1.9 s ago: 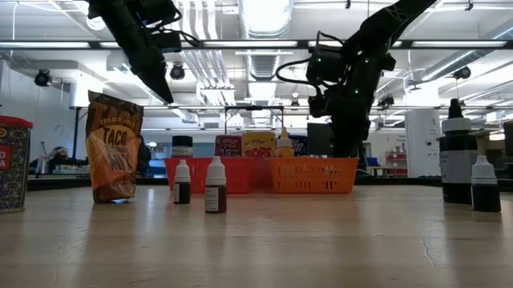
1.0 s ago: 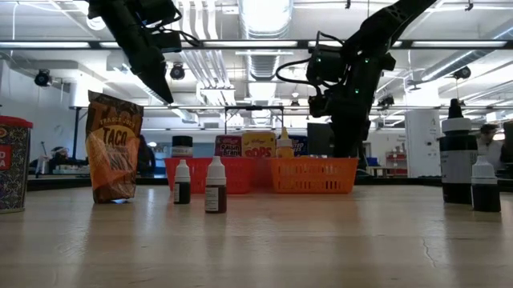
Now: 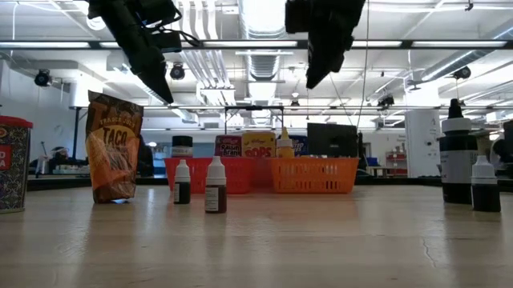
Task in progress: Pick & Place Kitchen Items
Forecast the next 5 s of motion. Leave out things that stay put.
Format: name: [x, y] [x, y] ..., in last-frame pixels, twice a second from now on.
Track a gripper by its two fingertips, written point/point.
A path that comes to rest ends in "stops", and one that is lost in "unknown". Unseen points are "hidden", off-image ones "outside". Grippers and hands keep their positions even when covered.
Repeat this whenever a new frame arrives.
large dark squeeze bottle: [459, 156] [459, 156] [459, 156] [459, 156] [459, 156] [459, 156] [459, 156] [448, 157] [428, 166] [406, 180] [397, 186]
small dark dropper bottle: [485, 186] [485, 186] [485, 186] [485, 186] [485, 186] [485, 186] [484, 186] [423, 155] [369, 128] [347, 115] [330, 126]
robot's right gripper: [310, 87]/[310, 87] [364, 63]/[364, 63] [438, 42]/[438, 42] outside [491, 146]/outside [471, 167]/[499, 170] [482, 180]/[500, 182] [439, 155]/[446, 158] [329, 93]/[333, 97] [341, 95]/[344, 97] [328, 127]/[330, 127]

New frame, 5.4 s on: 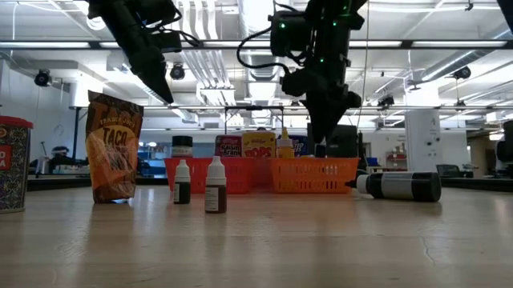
small dark dropper bottle: [321, 147] [318, 160] [320, 172] [321, 178] stops
robot's right gripper: [320, 143]/[322, 143] [317, 151]/[320, 151] [315, 162]/[317, 162] [317, 172]/[319, 172] [315, 172]/[321, 172] [309, 160]/[315, 160] [316, 113]/[319, 114] [329, 68]/[329, 69] [380, 30]/[380, 30] outside outside

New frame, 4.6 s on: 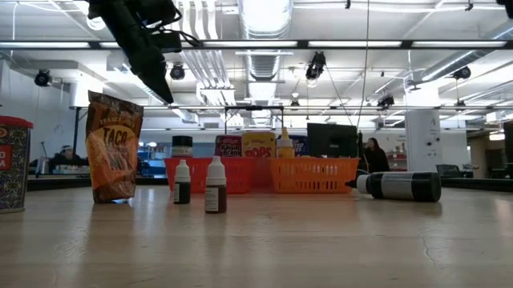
small dark dropper bottle: hidden hidden hidden hidden hidden hidden hidden [509, 171] [427, 151] [324, 130] [321, 135]
robot's right gripper: outside outside [502, 89]/outside outside outside outside outside outside [386, 118]/[389, 121] [321, 124]/[325, 126] [319, 132]/[322, 133]

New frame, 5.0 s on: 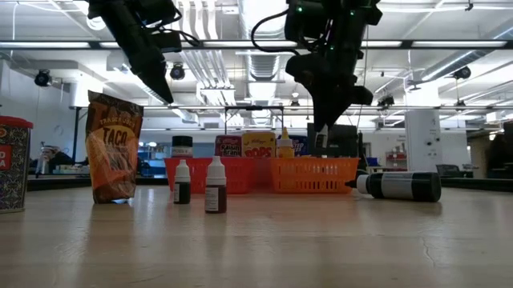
small dark dropper bottle: [321, 135] [321, 162] [323, 171] [325, 178] stops
robot's left gripper: [171, 102]/[171, 102] [171, 102]/[171, 102] [171, 102]/[171, 102] [171, 102]/[172, 102] [171, 102]/[171, 102] [171, 102]/[171, 102] [171, 102]/[171, 102] [173, 101]/[174, 101] [189, 85]/[183, 70] [194, 59]/[179, 44] [195, 98]/[170, 87]
robot's right gripper: [319, 132]/[322, 133] [319, 157]/[322, 157] [321, 171]/[324, 170] [320, 173]/[326, 173] [316, 166]/[325, 166] [324, 109]/[329, 113] [366, 42]/[366, 42] [370, 43]/[370, 43] [367, 51]/[367, 51] [363, 52]/[363, 52] [361, 52]/[361, 52]

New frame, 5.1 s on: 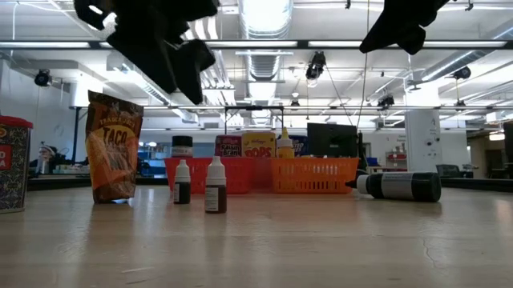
small dark dropper bottle: [182, 183] [182, 183] [182, 183] [182, 183] [182, 183] [182, 183] [193, 180] [243, 154] [297, 150] [313, 176] [312, 179]
robot's left gripper: [199, 103]/[175, 93] [191, 147]/[168, 143] [189, 174]/[167, 176] [188, 177]/[172, 179] [192, 176]/[181, 177] [189, 176]/[178, 178] [189, 176]/[182, 177] [249, 136]/[247, 135] [302, 143]/[301, 143] [310, 173]/[310, 174] [312, 174]/[311, 175]
robot's right gripper: [361, 52]/[361, 52] [361, 53]/[361, 53] [361, 53]/[361, 53] [363, 59]/[363, 59] [363, 60]/[363, 60] [363, 60]/[363, 60] [363, 60]/[363, 60] [363, 60]/[363, 60] [381, 64]/[381, 64] stops

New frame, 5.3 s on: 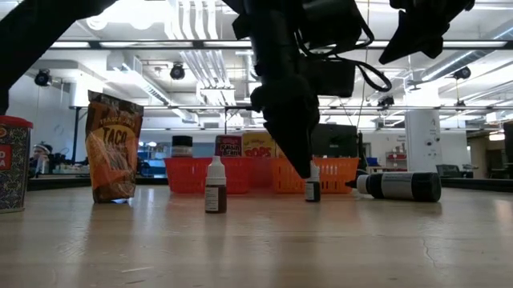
small red-brown dropper bottle: [216, 186] [216, 186] [216, 186] [216, 186] [216, 186] [216, 186] [216, 186] [225, 177] [280, 150] [319, 158] [327, 186]
robot's left gripper: [307, 173]/[305, 175] [266, 135]/[258, 132] [213, 86]/[195, 76] [188, 137]/[165, 132] [207, 145]/[185, 143] [224, 169]/[206, 170] [232, 178]/[215, 181] [227, 180]/[217, 182] [295, 113]/[292, 110] [331, 170]/[329, 171] [330, 181]/[329, 182]

